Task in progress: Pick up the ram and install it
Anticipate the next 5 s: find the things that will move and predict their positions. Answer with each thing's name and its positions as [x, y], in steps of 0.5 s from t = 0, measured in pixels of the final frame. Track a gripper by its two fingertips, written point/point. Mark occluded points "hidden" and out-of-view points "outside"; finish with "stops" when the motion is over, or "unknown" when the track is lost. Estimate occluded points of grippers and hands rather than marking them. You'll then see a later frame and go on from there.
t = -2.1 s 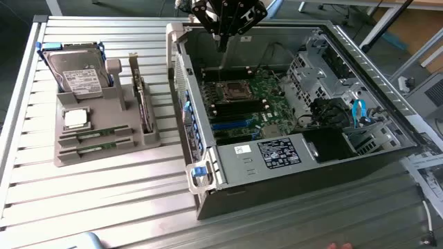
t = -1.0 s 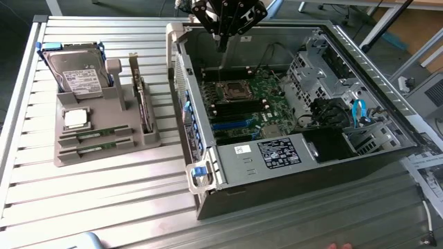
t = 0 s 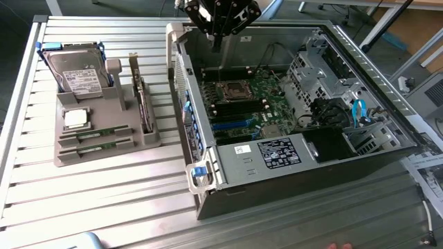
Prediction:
gripper: [216, 49]/[215, 49] [213, 49]/[213, 49] [210, 49]/[210, 49] [207, 49]/[206, 49] [202, 50]/[202, 49] [197, 50]/[197, 50] [193, 50]/[193, 50] [188, 50]/[187, 50] [182, 50]/[182, 50] [177, 50]/[177, 50] [171, 50]/[171, 50]

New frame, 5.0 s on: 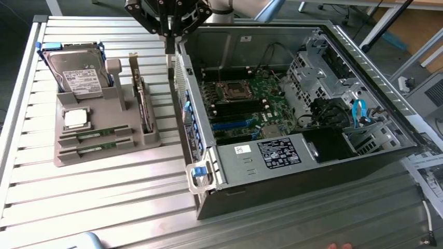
gripper: [171, 50]/[171, 50] [166, 50]/[165, 50] [160, 51]/[160, 51] [154, 51]/[154, 51] [149, 51]/[148, 51] [143, 51]/[142, 51] [136, 51]/[135, 51] [130, 51]/[129, 51] [124, 52]/[124, 52] [116, 52]/[115, 52] [110, 52]/[109, 52]

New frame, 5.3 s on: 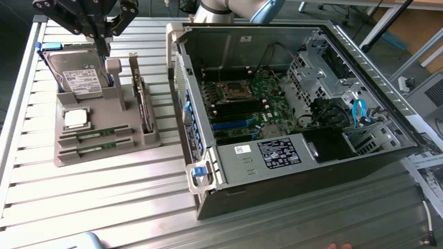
gripper: [106, 52]/[106, 52] [99, 52]/[99, 52] [93, 52]/[92, 52] [86, 52]/[85, 52] [78, 53]/[78, 53] [73, 53]/[73, 53] stops

